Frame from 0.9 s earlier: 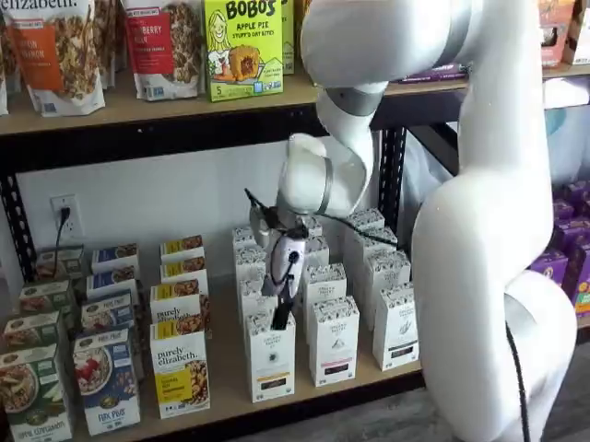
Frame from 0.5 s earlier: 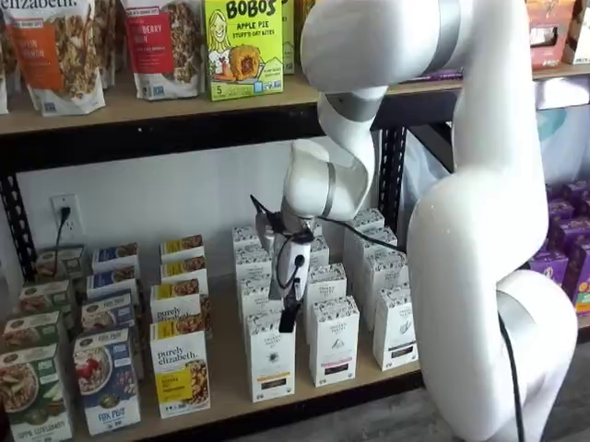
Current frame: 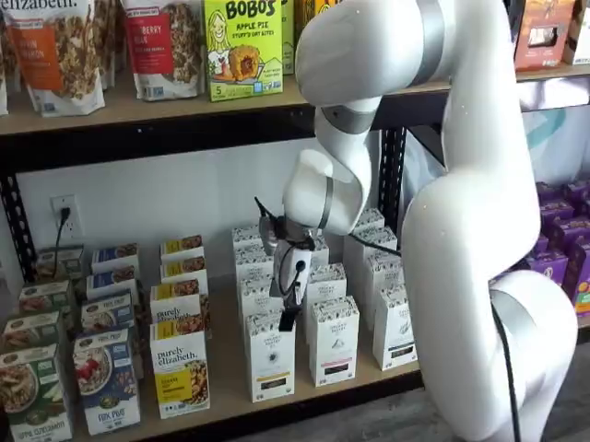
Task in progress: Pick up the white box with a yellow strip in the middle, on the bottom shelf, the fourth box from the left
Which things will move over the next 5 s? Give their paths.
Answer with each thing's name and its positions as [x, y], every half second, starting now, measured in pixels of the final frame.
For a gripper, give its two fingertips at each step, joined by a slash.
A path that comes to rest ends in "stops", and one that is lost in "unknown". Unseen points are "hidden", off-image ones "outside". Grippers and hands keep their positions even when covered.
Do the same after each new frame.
gripper: [287, 327]/[277, 297] [284, 323]/[275, 294] [282, 323]/[274, 294] [283, 328]/[275, 300] [285, 334]/[276, 306] [284, 338]/[276, 311] [289, 339]/[281, 312] [287, 340]/[279, 313] [283, 339]/[276, 317] stops

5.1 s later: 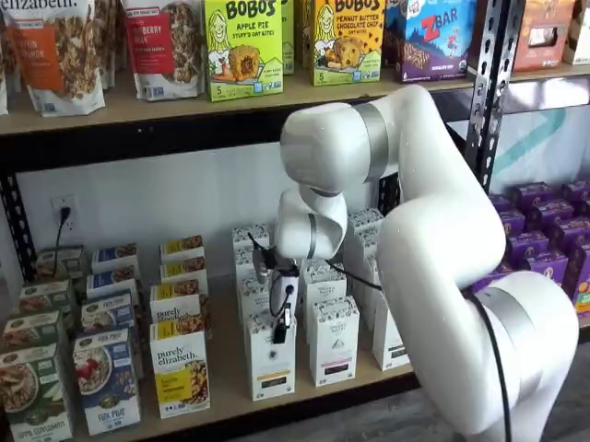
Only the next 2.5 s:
white box with yellow strip: [272, 355] [273, 355] [273, 367] [274, 374] [276, 379] [278, 379]
gripper: [279, 336]/[275, 321] [281, 336]/[276, 321] [281, 347]/[276, 331] [284, 356]/[279, 339] [286, 359]/[280, 341] [290, 360]/[284, 340]

